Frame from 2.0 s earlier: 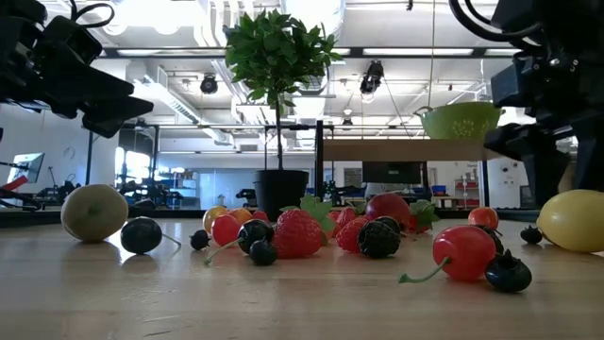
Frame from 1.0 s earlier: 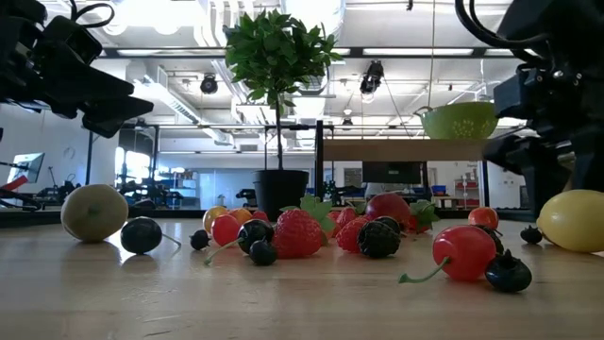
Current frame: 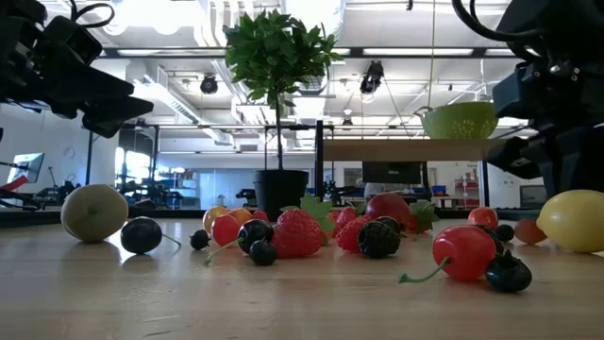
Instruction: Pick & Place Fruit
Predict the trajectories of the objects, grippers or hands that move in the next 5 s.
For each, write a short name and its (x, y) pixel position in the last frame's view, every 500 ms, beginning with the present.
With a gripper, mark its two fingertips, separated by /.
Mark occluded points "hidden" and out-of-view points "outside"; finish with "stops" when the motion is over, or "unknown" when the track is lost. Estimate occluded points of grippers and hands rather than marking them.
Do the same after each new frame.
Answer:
red strawberry: (531, 230) (511, 182) (458, 108) (449, 96) (451, 100) (453, 105) hidden hidden hidden hidden hidden
robot's right gripper: (566, 220)/(565, 220) (543, 173)/(543, 173) (488, 101)/(488, 101) (441, 64)/(441, 64) (441, 80)/(441, 80) (468, 97)/(468, 97) (478, 108)/(478, 108) (481, 113)/(481, 113) (480, 114)/(481, 114) (462, 95)/(465, 96) (440, 72)/(441, 73)

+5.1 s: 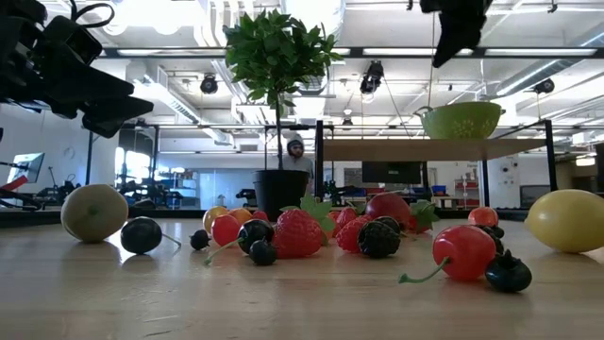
red strawberry: hidden hidden hidden hidden hidden hidden hidden hidden hidden (404, 167) (405, 114)
dark red pomegranate: (388, 214) (388, 214) (388, 214) (388, 214) (392, 214) (400, 214) stops
robot's right gripper: (434, 66)/(435, 67) (415, 56)/(415, 56) (406, 131)/(397, 129) (426, 181)/(400, 177) (431, 195)/(397, 190) (427, 204)/(395, 199) (432, 224)/(404, 221) (427, 223)/(408, 220) (426, 223)/(412, 221) (420, 199)/(407, 196) (408, 116)/(398, 113)

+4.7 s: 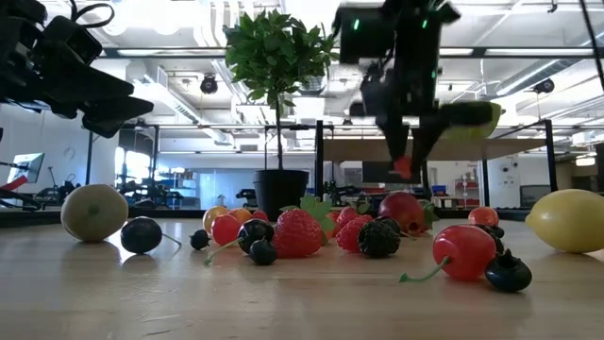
red strawberry: (404, 167) (406, 78) (438, 59) hidden hidden hidden hidden hidden hidden hidden hidden
robot's right gripper: (413, 171)/(400, 168) (408, 86)/(402, 83) (434, 66)/(437, 64) (449, 106)/(453, 106) (462, 127)/(466, 126) (454, 112)/(464, 111) (437, 80)/(444, 87) (428, 55)/(430, 63) (425, 41)/(423, 49) (468, 74)/(463, 82) (492, 142)/(490, 144)

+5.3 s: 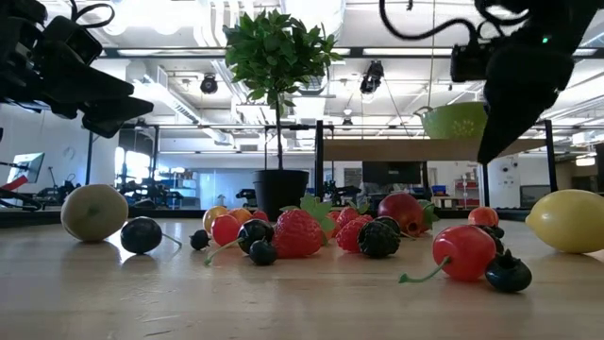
orange-red cherry: (483, 220) (483, 220) (483, 220) (488, 220) (489, 220) (484, 215) (459, 169) (436, 74) (444, 57) (470, 94) hidden
robot's right gripper: (481, 162)/(481, 165) (475, 189)/(480, 192) (473, 214)/(481, 216) (479, 226)/(486, 229) (481, 228)/(486, 229) (482, 228)/(485, 229) (442, 178)/(443, 182) (431, 80)/(434, 80) (437, 64)/(443, 64) (465, 101)/(472, 99) (476, 116)/(482, 115)

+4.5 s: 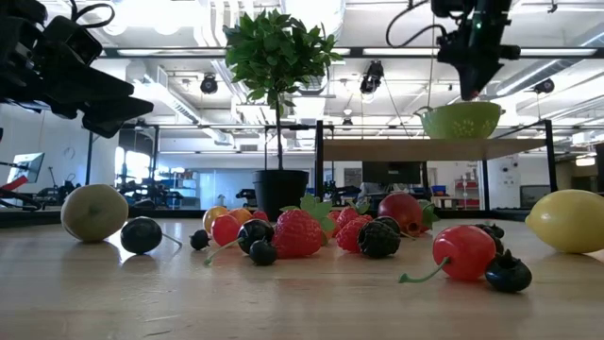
robot's right gripper: (465, 101)/(472, 99) (476, 116)/(482, 115) (474, 118)/(484, 115) (444, 90)/(452, 91) (432, 58)/(434, 61) (460, 31)/(459, 34) (503, 62)/(498, 65) (547, 93)/(530, 100) outside/(597, 105) outside outside

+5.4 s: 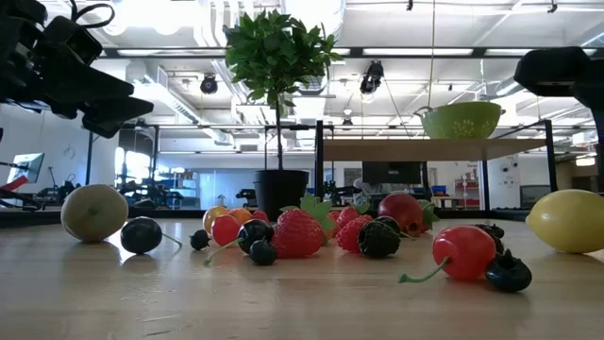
red strawberry with stem: hidden hidden hidden hidden hidden (447, 41) (441, 66) (445, 91) hidden hidden hidden
robot's right gripper: outside outside outside outside (523, 100)/(523, 100) (433, 21)/(433, 21) (431, 52)/(431, 52) (436, 82)/(436, 82) (429, 104)/(429, 104) (431, 108)/(431, 108) (428, 103)/(432, 101)

